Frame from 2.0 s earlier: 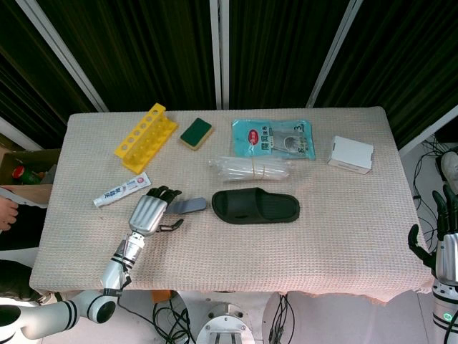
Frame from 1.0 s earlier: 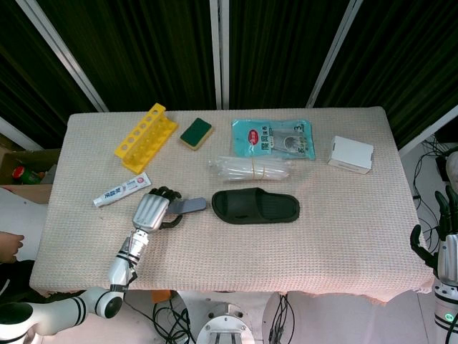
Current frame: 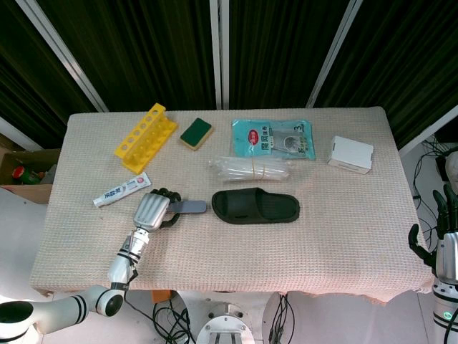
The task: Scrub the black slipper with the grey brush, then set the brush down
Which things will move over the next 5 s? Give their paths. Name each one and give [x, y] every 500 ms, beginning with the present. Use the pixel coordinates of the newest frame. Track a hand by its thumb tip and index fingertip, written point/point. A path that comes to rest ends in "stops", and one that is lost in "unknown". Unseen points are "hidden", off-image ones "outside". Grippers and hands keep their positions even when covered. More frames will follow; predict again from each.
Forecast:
grey brush: [180, 207] [180, 207] [182, 206] [184, 204] [184, 203] [182, 198] [182, 190] [190, 185] [207, 185] [220, 190] [223, 196]
left robot hand: [178, 214]/[180, 200] [178, 214]/[180, 201] [180, 212]/[182, 199] [182, 211]/[184, 198] [182, 209]/[184, 196] [180, 205]/[182, 192] [180, 198]/[182, 184] [188, 192]/[190, 177] [204, 194]/[208, 178] [216, 198]/[220, 183] [219, 204]/[223, 188]
right robot hand: [416, 224]/[434, 191] [415, 224]/[433, 191] [415, 225]/[433, 191] [414, 225]/[432, 191] [408, 225]/[424, 191] [383, 226]/[390, 193] [345, 230]/[339, 200] [315, 235]/[300, 210] [308, 237]/[293, 215] stops

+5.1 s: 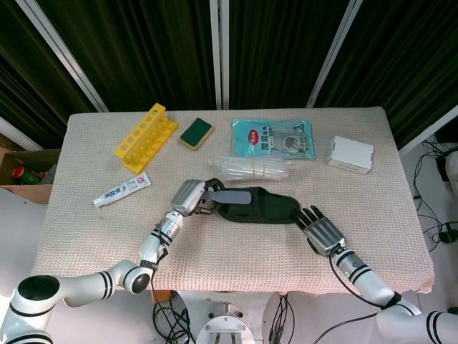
grey brush: [223, 196] [226, 201] [223, 193] [227, 199] [229, 206] [220, 195] [220, 196] [220, 214] [213, 202] [202, 184] [184, 200]
left robot hand: [219, 204]/[223, 189] [222, 208]/[225, 193] [219, 202]/[224, 186] [223, 206]/[227, 191] [226, 214]/[229, 199] [217, 203]/[221, 188] [217, 205]/[220, 190] [216, 222]/[219, 207] [212, 210]/[214, 196] [201, 192]/[201, 177] [182, 207]/[185, 193]

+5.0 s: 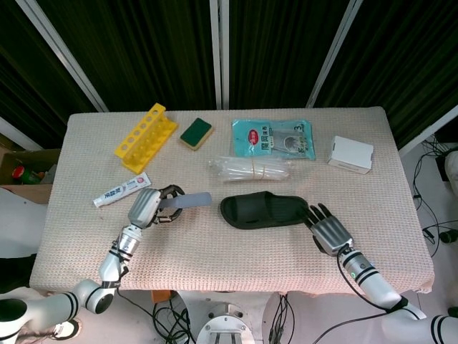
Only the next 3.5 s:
grey brush: [182, 201] [167, 211] [166, 213] stops
left robot hand: [181, 209]/[184, 194] [166, 218]/[170, 204] [164, 221]/[168, 206] [164, 223]/[168, 209] [163, 224]/[167, 210] [164, 225]/[167, 210] [166, 226]/[168, 205] [166, 227]/[170, 197]
right robot hand: [313, 236]/[300, 214] [311, 220]/[296, 193] [322, 215]/[310, 186] [324, 214]/[313, 184] stops

